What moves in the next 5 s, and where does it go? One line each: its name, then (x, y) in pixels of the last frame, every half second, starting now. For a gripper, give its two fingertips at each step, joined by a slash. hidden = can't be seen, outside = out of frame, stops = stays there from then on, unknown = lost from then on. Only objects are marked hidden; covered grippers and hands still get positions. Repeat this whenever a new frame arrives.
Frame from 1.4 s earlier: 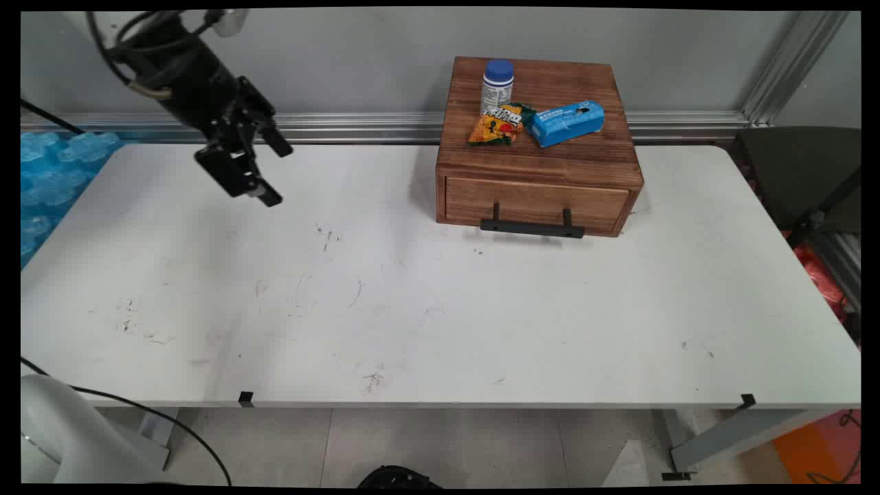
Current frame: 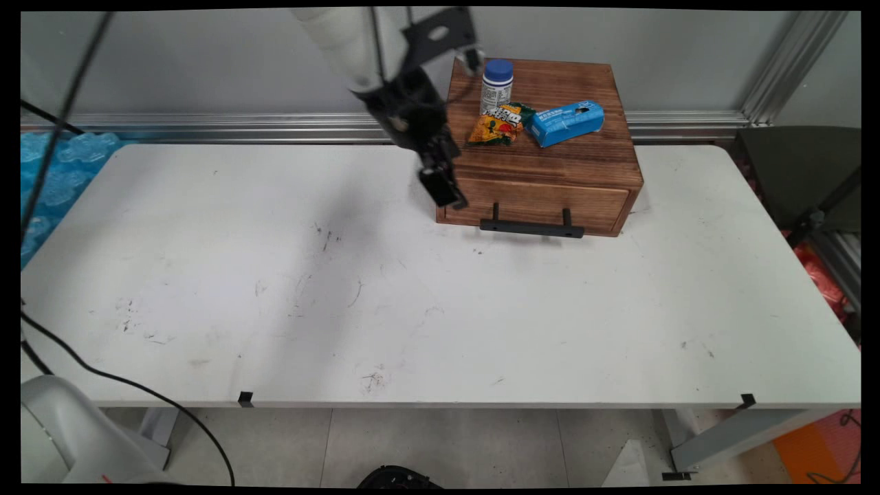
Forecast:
wooden drawer with black handle: (533, 155) (533, 155) (533, 155) (533, 158) (533, 160) (534, 163) (535, 178) (536, 196) (538, 216) (539, 239) (540, 261)
black robot gripper: (459, 205)/(454, 155) (493, 227)/(486, 176) (518, 246)/(509, 194) (522, 260)/(513, 207) (526, 274)/(518, 221) (529, 289)/(522, 235) (522, 311)/(516, 254) (513, 340)/(509, 280) (507, 372)/(503, 307) (502, 408)/(499, 339) (497, 443)/(495, 370)

